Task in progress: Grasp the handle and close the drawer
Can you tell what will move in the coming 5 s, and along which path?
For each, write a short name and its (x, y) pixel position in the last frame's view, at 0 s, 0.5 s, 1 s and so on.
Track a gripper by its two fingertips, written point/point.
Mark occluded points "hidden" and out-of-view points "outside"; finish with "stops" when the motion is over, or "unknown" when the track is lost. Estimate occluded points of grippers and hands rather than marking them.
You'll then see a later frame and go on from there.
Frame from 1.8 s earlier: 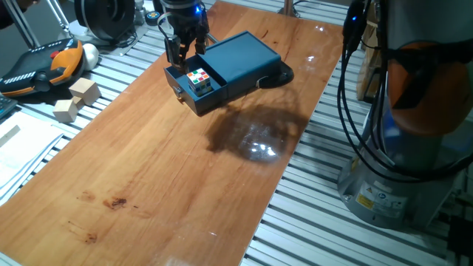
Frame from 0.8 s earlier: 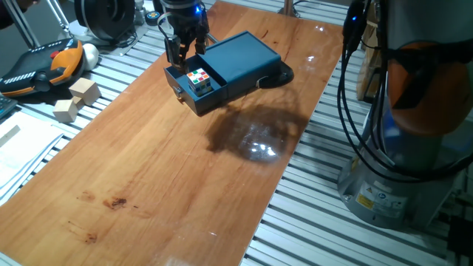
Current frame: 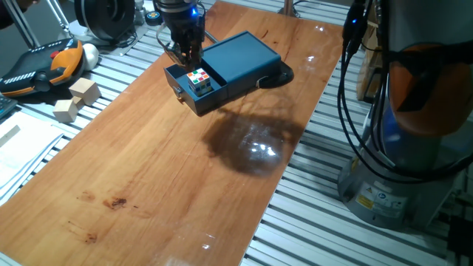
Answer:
gripper: (190, 69)/(196, 62) (193, 66)/(193, 66) (193, 67)/(193, 67) (195, 67)/(195, 67) (195, 68)/(196, 67) (195, 68)/(195, 68) (195, 72)/(195, 72) stops

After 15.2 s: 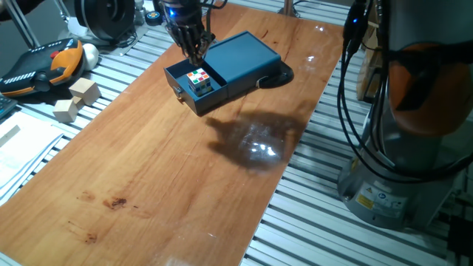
gripper: (197, 62)/(197, 62) (189, 68)/(189, 68) (181, 77)/(181, 77) (176, 88)/(176, 88) (175, 91)/(175, 91) (175, 91)/(175, 91) (176, 91)/(176, 91) (176, 90)/(176, 91) (172, 91)/(172, 91) (167, 92)/(170, 94) (161, 88)/(172, 97)

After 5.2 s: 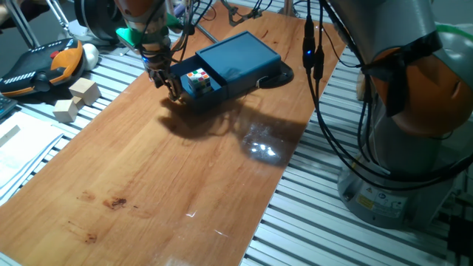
gripper: (161, 87)/(173, 97) (161, 85)/(175, 98) (164, 86)/(177, 99) (165, 87)/(177, 100) (167, 88)/(177, 100) (169, 89)/(179, 100) (170, 89)/(179, 100) stops

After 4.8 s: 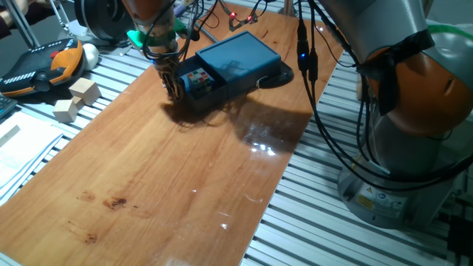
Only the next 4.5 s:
blue drawer: (205, 78) (206, 78) (207, 77) (208, 77) (210, 76) (212, 75) (214, 74) (217, 72) stops
gripper: (171, 92)/(178, 99) (172, 91)/(178, 98) (173, 90)/(179, 96) (174, 89)/(180, 95) (175, 88)/(181, 94) (177, 87)/(183, 93) (179, 86)/(186, 92) (182, 85)/(188, 91) stops

